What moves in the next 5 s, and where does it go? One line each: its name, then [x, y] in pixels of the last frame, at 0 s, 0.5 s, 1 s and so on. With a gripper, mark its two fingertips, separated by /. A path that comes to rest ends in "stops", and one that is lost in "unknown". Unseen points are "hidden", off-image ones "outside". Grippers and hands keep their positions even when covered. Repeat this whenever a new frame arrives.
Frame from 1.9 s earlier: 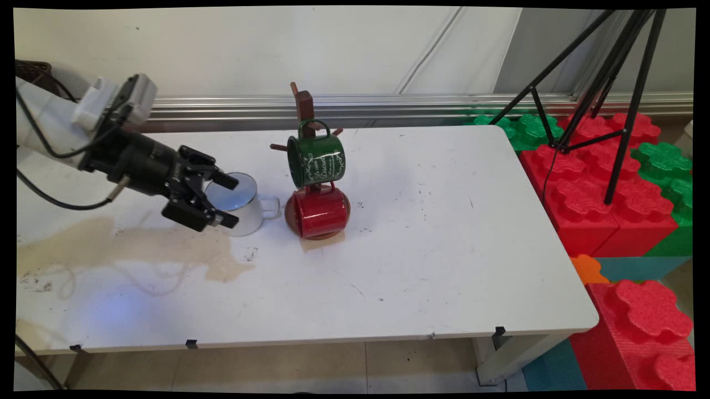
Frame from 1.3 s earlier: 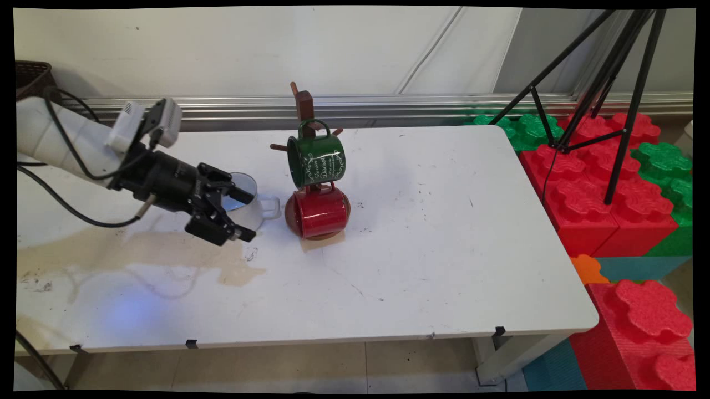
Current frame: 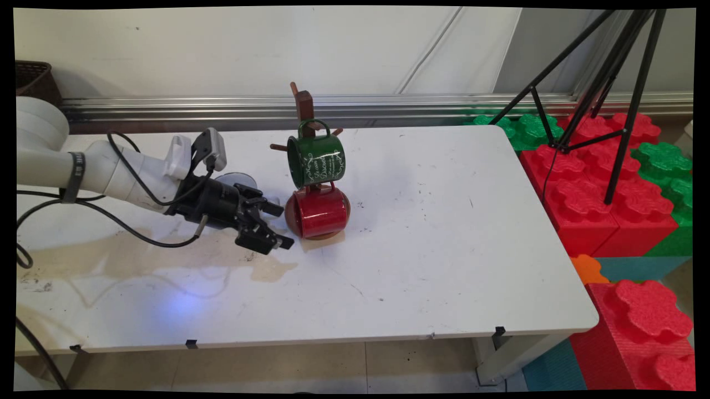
robot gripper: [291, 244]/[282, 212] [299, 237]/[289, 208] [303, 235]/[293, 206] [308, 234]/[297, 205] [308, 235]/[298, 206] [309, 235]/[300, 207] [313, 232]/[303, 204] [317, 227]/[306, 202] [318, 229]/[307, 204] [317, 230]/[306, 206] [315, 230]/[307, 210]

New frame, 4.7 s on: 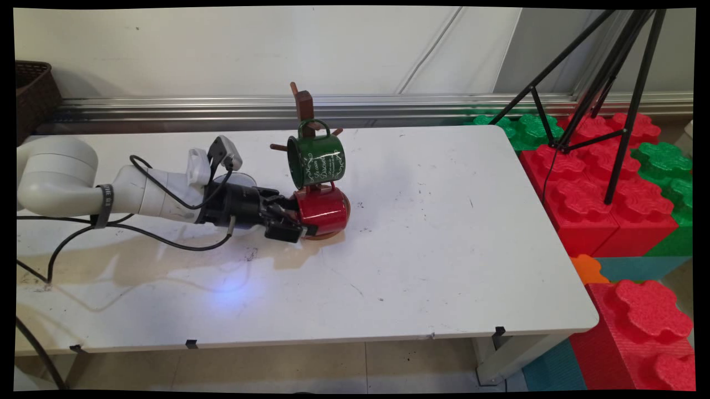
red mug: [322, 211] [320, 209] [318, 208] [316, 206] [315, 209] [313, 215] [308, 226] [290, 237] [263, 241] [234, 240] [205, 241]
robot gripper: [316, 231]/[306, 207] [315, 230]/[307, 212] [314, 229]/[308, 216] [313, 228]/[308, 221] [313, 231]/[309, 223] [310, 236]/[307, 228] [304, 245]/[301, 237] [282, 259]/[282, 251] [254, 263]/[254, 254] [222, 262]/[224, 252] [191, 263]/[194, 252]

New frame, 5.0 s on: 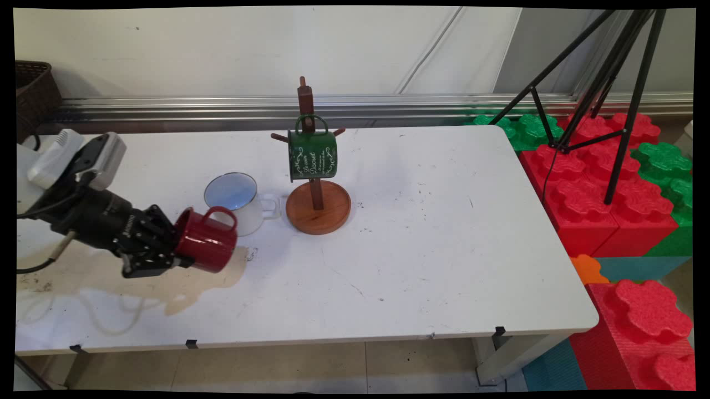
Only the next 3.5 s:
red mug: [205, 241] [179, 234] [168, 227] [158, 220] [148, 215] [146, 224] [145, 235] [141, 243]
robot gripper: [191, 263]/[194, 252] [164, 256]/[167, 245] [153, 249]/[156, 238] [144, 241]/[147, 230] [135, 235]/[138, 224] [130, 243]/[135, 232] [129, 254]/[133, 243] [120, 276]/[132, 235]

